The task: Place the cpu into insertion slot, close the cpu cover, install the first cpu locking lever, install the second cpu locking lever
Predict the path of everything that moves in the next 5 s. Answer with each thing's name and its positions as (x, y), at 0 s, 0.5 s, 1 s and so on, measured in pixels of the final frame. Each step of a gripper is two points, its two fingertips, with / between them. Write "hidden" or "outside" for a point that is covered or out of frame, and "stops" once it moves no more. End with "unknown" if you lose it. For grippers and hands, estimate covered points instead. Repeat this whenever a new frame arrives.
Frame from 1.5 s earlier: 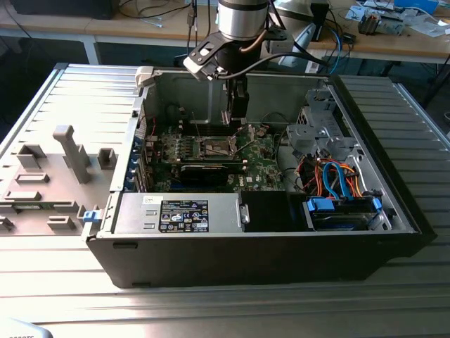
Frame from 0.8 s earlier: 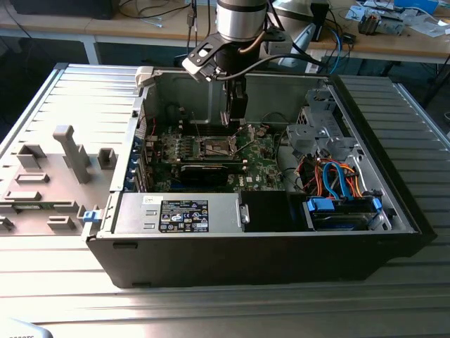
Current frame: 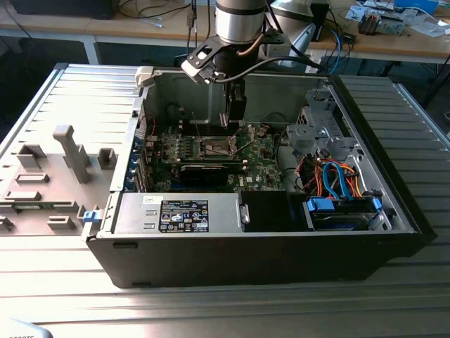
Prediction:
cpu chip: (229, 120) (228, 121) (227, 121) (226, 122) (224, 124) (223, 125) stops
gripper: (232, 129)/(230, 116) (231, 130)/(229, 117) (230, 131)/(228, 117) (229, 132)/(227, 118) (227, 133)/(225, 120) (226, 134)/(224, 121) stops

